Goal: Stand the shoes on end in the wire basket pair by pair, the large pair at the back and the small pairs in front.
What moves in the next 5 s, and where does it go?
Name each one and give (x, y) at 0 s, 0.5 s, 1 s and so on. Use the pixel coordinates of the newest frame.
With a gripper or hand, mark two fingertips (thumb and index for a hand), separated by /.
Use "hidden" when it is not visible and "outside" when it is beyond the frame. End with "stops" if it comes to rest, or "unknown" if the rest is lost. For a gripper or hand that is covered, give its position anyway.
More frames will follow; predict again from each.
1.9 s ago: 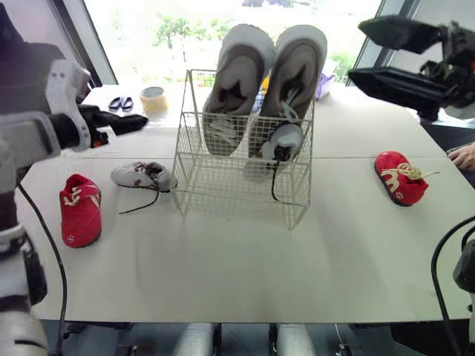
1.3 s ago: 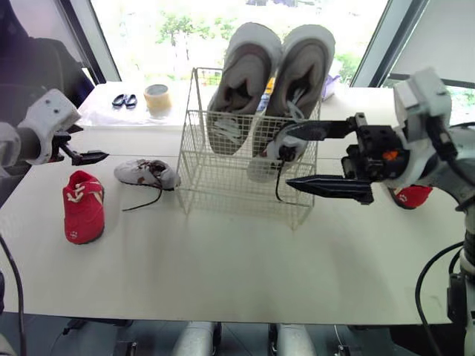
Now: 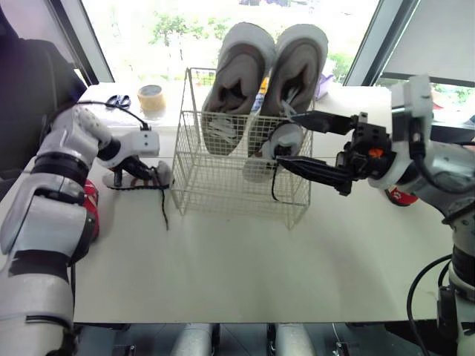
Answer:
small white sneaker: (138, 177) (134, 185) (134, 202) (137, 201) (139, 199) (140, 199) (133, 158) (146, 94) (195, 86) (226, 115) (233, 140)
small red shoe with long laces: (401, 179) (398, 178) (395, 177) (397, 177) (400, 179) (401, 180) hidden (402, 180) (407, 183) (412, 186) (414, 187)
small red shoe: (79, 210) (78, 212) (74, 214) (76, 213) (78, 211) (80, 209) (79, 209) (80, 209) (86, 205) (92, 202) (94, 201)
left gripper: (156, 180)/(117, 184) (158, 181)/(148, 172) (145, 175)/(138, 166) (126, 151)/(120, 144) (131, 169)/(122, 163) (144, 184)/(137, 178) (146, 146)/(139, 138) (147, 66)/(136, 61) (188, 61)/(177, 62) (220, 106)/(207, 104) (229, 141)/(211, 130)
right gripper: (275, 159)/(289, 118) (273, 155)/(289, 115) (270, 155)/(286, 117) (273, 173)/(284, 133) (277, 218)/(275, 169) (272, 233)/(269, 183) (269, 229)/(271, 182) (278, 199)/(279, 162) (286, 182)/(285, 151) (288, 185)/(287, 154) (285, 187)/(287, 157)
human hand: outside (451, 148)/(455, 155) (440, 148)/(446, 156) (445, 150)/(449, 157) (448, 153)/(451, 159) (447, 156)/(451, 162) (445, 158)/(449, 164) outside outside outside outside

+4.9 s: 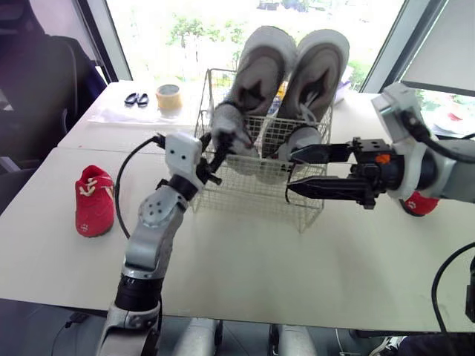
small white sneaker: (234, 139) (229, 146) (215, 146) (214, 147) (214, 147) (214, 147) (210, 147) (209, 147) (207, 147) (204, 147) (202, 147)
small red shoe with long laces: (414, 188) (413, 187) (406, 183) (402, 181) (405, 181) (404, 179) (398, 177) (399, 170) (359, 127) (307, 74) (263, 32)
small red shoe: (94, 201) (94, 201) (88, 205) (85, 208) (88, 208) (88, 208) (84, 210) (82, 211) (80, 212) (78, 213) (75, 215)
left gripper: (229, 141)/(214, 131) (226, 141)/(200, 125) (192, 148)/(168, 125) (257, 222)/(247, 183) (283, 245)/(266, 205) (278, 263)/(259, 223) (270, 275)/(253, 235) (237, 240)/(221, 204) (221, 160)/(207, 139) (211, 72)/(200, 67) (205, 6)/(196, 14)
right gripper: (286, 186)/(288, 156) (281, 189)/(285, 159) (320, 122)/(320, 109) (395, 153)/(428, 149) (399, 200)/(435, 204) (390, 200)/(423, 202) (384, 187)/(413, 187) (389, 179)/(410, 180) (358, 146)/(380, 131) (318, 107)/(342, 70) (284, 76)/(310, 21)

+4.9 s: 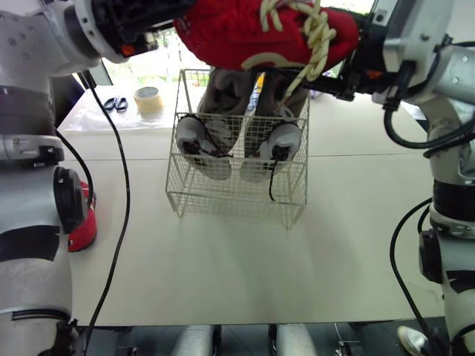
small red shoe with long laces: (266, 31) (254, 36) (181, 1) (204, 1) (234, 2) (232, 4) (211, 31) (172, 72) (281, 70) (349, 89) (308, 142)
left gripper: (203, 1)/(194, 10) (212, 24)/(200, 26) (167, 0)/(153, 0) (192, 0)/(178, 0) (227, 0)/(214, 0) (221, 0)/(209, 0) (217, 51)/(203, 45) (206, 135)/(190, 119) (190, 163)/(179, 147) (189, 182)/(182, 166) (209, 200)/(202, 183)
right gripper: (286, 75)/(312, 22) (276, 80)/(303, 15) (330, 24)/(354, 15) (273, 0)/(292, 0) (260, 0)/(279, 0) (278, 0)/(292, 0) (253, 33)/(264, 25) (192, 89)/(204, 67) (289, 72)/(300, 53) (356, 82)/(365, 66) (318, 145)/(324, 127)

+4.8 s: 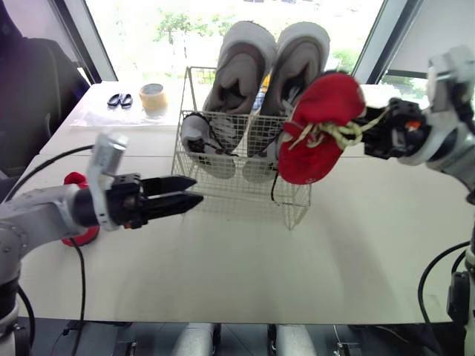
small red shoe with long laces: (321, 128) (289, 165) (286, 174) (287, 178) (288, 178) (286, 177) (289, 179) stops
small red shoe: (78, 210) (79, 209) (79, 209) (81, 209) (79, 209) (77, 210) (79, 208) (78, 208) (79, 207) (71, 106) (90, 58)
left gripper: (204, 197)/(197, 181) (217, 203)/(209, 187) (214, 200)/(206, 184) (210, 190)/(202, 177) (141, 106)/(131, 100) (59, 122)/(50, 117) (42, 191)/(36, 185) (60, 179)/(49, 174) (80, 194)/(76, 188) (52, 91)/(41, 85) (64, 42)/(49, 37)
right gripper: (332, 129)/(340, 111) (297, 170)/(301, 151) (290, 180)/(300, 149) (295, 176)/(308, 135) (309, 136)/(316, 92) (295, 143)/(293, 96) (272, 168)/(272, 122) (272, 174)/(278, 132) (272, 169)/(281, 127) (277, 147)/(282, 107) (281, 151)/(282, 110)

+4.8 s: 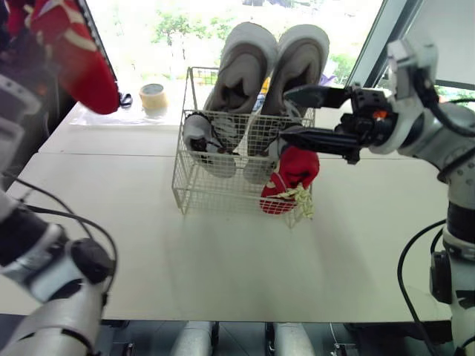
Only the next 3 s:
small white sneaker: (209, 145) (213, 146) (218, 147) stops
small red shoe: (65, 46) (127, 77) (189, 108) (222, 135) (216, 152) (218, 166) (226, 177)
left gripper: (36, 30)/(21, 22) (107, 61)/(92, 59) (178, 93)/(163, 95) (216, 121)/(201, 126) (209, 142)/(194, 143) (204, 166)/(187, 161) (196, 190)/(171, 185)
right gripper: (279, 134)/(283, 95) (283, 177)/(280, 133) (287, 220)/(278, 172) (290, 239)/(281, 191) (290, 227)/(287, 183) (288, 224)/(286, 182) (286, 226)/(284, 185)

